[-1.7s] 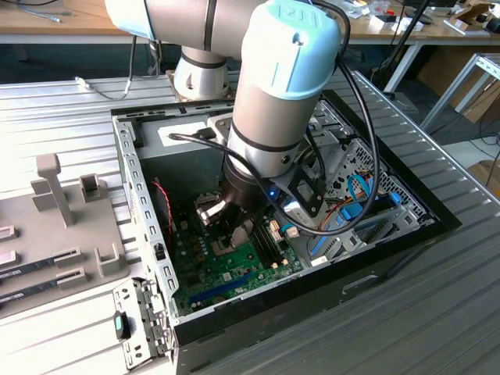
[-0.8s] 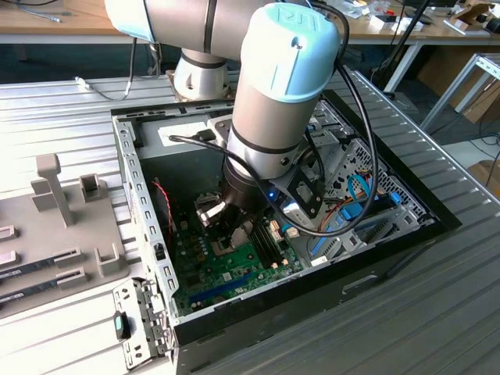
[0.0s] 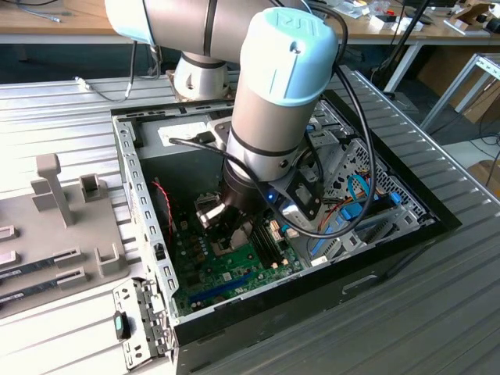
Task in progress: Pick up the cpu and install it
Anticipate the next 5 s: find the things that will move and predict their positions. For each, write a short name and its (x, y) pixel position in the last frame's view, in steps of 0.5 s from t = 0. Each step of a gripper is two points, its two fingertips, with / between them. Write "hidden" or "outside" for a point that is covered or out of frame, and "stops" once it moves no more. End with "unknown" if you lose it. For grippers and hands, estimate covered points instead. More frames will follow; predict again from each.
square silver CPU: (237, 238) (238, 238) (238, 238) (238, 238) (238, 238) (238, 238) (237, 236) (233, 235) (228, 238) (224, 242) (224, 242)
gripper: (246, 233)/(226, 242) (246, 234)/(225, 243) (246, 234)/(225, 243) (247, 234)/(227, 242) (247, 233)/(227, 242) (248, 234)/(227, 242) (246, 231)/(225, 238) (241, 230)/(220, 237) (237, 235)/(216, 241) (234, 240)/(213, 246) (233, 240)/(213, 246)

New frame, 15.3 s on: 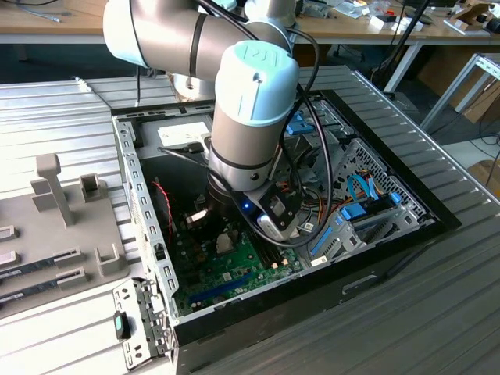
gripper: (234, 239)/(211, 246) (234, 237)/(211, 244) (235, 236)/(221, 240) (235, 234)/(235, 234) (248, 229)/(248, 230) (249, 229)/(248, 229) (249, 229)/(248, 229) (249, 229)/(248, 229) (246, 225)/(246, 225) (242, 217)/(242, 217) (241, 216)/(241, 217)

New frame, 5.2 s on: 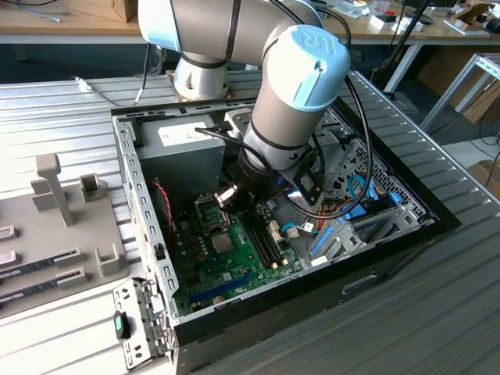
gripper: (240, 216)/(240, 216) (239, 214)/(239, 214) (238, 214)/(237, 214) (237, 214)/(236, 215) (236, 215)/(235, 215) (236, 207)/(236, 207) (235, 203)/(235, 203) (233, 201)/(233, 201) (230, 193)/(230, 194) (228, 192)/(228, 192) (226, 192)/(226, 192)

